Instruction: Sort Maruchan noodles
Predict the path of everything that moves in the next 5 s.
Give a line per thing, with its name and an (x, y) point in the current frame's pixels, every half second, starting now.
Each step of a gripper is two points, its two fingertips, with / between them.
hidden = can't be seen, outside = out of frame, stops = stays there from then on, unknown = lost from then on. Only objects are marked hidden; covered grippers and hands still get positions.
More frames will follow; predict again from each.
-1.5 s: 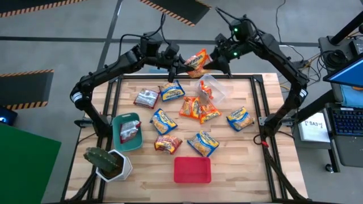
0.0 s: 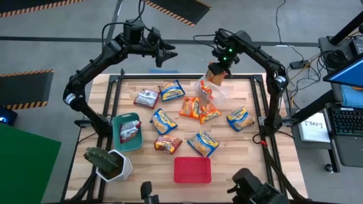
orange noodle packet: (216, 75) (214, 78) (213, 82) stops
blue noodle packet: (171, 91) (171, 91) (171, 91) (171, 91) (171, 91) (171, 91) (171, 91) (171, 91) (171, 91) (170, 86) (179, 80)
robot's left gripper: (175, 49)/(177, 54) (174, 48)/(177, 54) (175, 48)/(177, 54) (175, 48)/(177, 54) (173, 54)/(176, 59) (173, 74)/(176, 77) (169, 83)/(174, 87) (167, 82)/(171, 86) (168, 86)/(170, 88) (169, 84)/(169, 84) (175, 75)/(175, 75)
robot's right gripper: (217, 74)/(218, 73) (214, 75)/(215, 75) (214, 80)/(215, 79) (218, 80)/(222, 78) (221, 76)/(226, 75) (228, 66)/(233, 65) (231, 65)/(236, 64) (228, 67)/(234, 66) (227, 68)/(233, 67) (227, 68)/(232, 67) (218, 70)/(222, 69)

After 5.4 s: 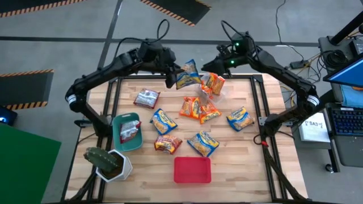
blue noodle packet: (187, 75) (189, 77) (191, 82) (190, 82) (194, 85) (201, 111) (206, 148) (204, 169) (203, 171) (205, 170) (206, 169)
robot's left gripper: (183, 70)/(183, 70) (186, 73)/(186, 73) (190, 75)/(190, 75) (190, 75)/(190, 75) (186, 77)/(187, 79) (176, 81)/(178, 87) (173, 121)/(172, 127) (167, 145)/(166, 149) (174, 156)/(174, 160) stops
robot's right gripper: (202, 69)/(203, 66) (196, 76)/(198, 72) (195, 78)/(197, 75) (194, 79)/(195, 77) (196, 81)/(196, 81) (205, 102)/(205, 102) (207, 151)/(207, 151) (202, 169)/(203, 169) (201, 170)/(201, 170) (207, 166)/(209, 165) (209, 167)/(214, 165)

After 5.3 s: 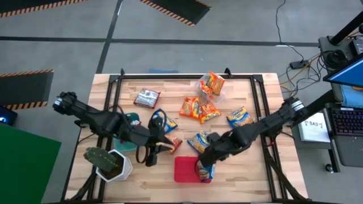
dark red and silver noodle packet: (147, 99) (147, 99) (147, 99) (146, 99) (145, 99) (145, 99) (155, 92) (166, 84) (146, 92) (137, 114) (134, 118)
robot's left gripper: (173, 144)/(173, 147) (173, 117)/(173, 120) (157, 96)/(159, 97) (151, 95)/(156, 97) (150, 97)/(157, 101) (151, 101)/(152, 102) (156, 94)/(156, 94) (162, 82)/(162, 82) (143, 90)/(144, 90) (134, 106)/(134, 106) (124, 119)/(124, 119)
robot's right gripper: (208, 161)/(213, 158) (203, 115)/(207, 112) (210, 89)/(213, 87) (213, 80)/(216, 78) (209, 85)/(212, 83) (207, 86)/(210, 84) (207, 86)/(210, 84) (191, 84)/(191, 80) (190, 82)/(190, 77) (190, 84)/(191, 79) (188, 87)/(189, 82)

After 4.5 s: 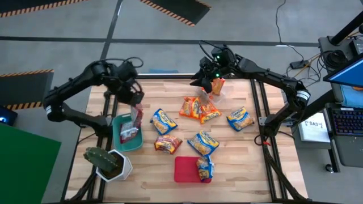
dark red and silver noodle packet: (137, 114) (134, 118) (131, 122) (129, 125) stops
robot's left gripper: (134, 106)/(134, 106) (124, 119)/(124, 119) (120, 122)/(121, 122) (118, 122)/(121, 122) (139, 110)/(142, 110) (123, 118)/(125, 119) (151, 95)/(152, 96) (163, 105)/(164, 106) (163, 116)/(164, 117) (167, 110)/(168, 111) (165, 109)/(166, 110)
robot's right gripper: (190, 84)/(191, 79) (188, 87)/(189, 82) (187, 88)/(188, 83) (187, 88)/(188, 84) (187, 88)/(188, 83) (188, 89)/(189, 85) (190, 90)/(191, 87) (205, 99)/(206, 97) (211, 93)/(212, 91) (209, 91)/(212, 89) (200, 102)/(204, 101)

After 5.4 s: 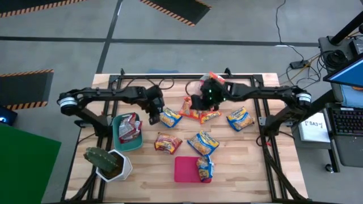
blue noodle packet: (168, 117) (169, 119) (169, 119) (169, 119) (168, 120) (169, 120) (168, 121) (167, 121) (167, 121) (172, 117) (178, 126)
robot's left gripper: (159, 114)/(159, 115) (161, 118)/(161, 119) (163, 117)/(163, 118) (158, 116)/(158, 117) (156, 118)/(156, 119) (158, 119)/(158, 120) (158, 121)/(159, 122) (159, 122)/(159, 123) (159, 122)/(159, 123) (160, 117)/(160, 118) (165, 101)/(165, 102)
robot's right gripper: (190, 108)/(195, 109) (191, 111)/(195, 113) (189, 113)/(194, 114) (180, 115)/(184, 117) (178, 118)/(183, 119) (178, 120)/(183, 121) (175, 120)/(180, 122) (168, 118)/(172, 119) (169, 118)/(171, 118) (172, 116)/(172, 116) (180, 115)/(180, 115)

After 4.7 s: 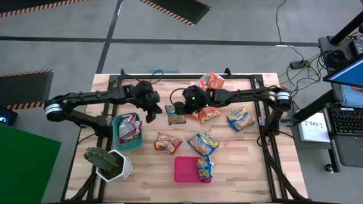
blue noodle packet: (175, 114) (180, 133) (191, 154) (201, 170) (199, 169) (199, 171) (196, 168) (194, 167) stops
robot's left gripper: (162, 112)/(162, 113) (164, 97)/(164, 98) (165, 110)/(165, 111) (164, 126)/(164, 127) stops
robot's right gripper: (176, 112)/(176, 112) (180, 126)/(180, 126) (189, 166)/(189, 166) (200, 164)/(201, 164) (196, 165)/(196, 165) (198, 170)/(198, 170) (194, 165)/(196, 165) (189, 165)/(195, 164) (187, 163)/(193, 161) (190, 157)/(193, 155) (199, 129)/(199, 129)

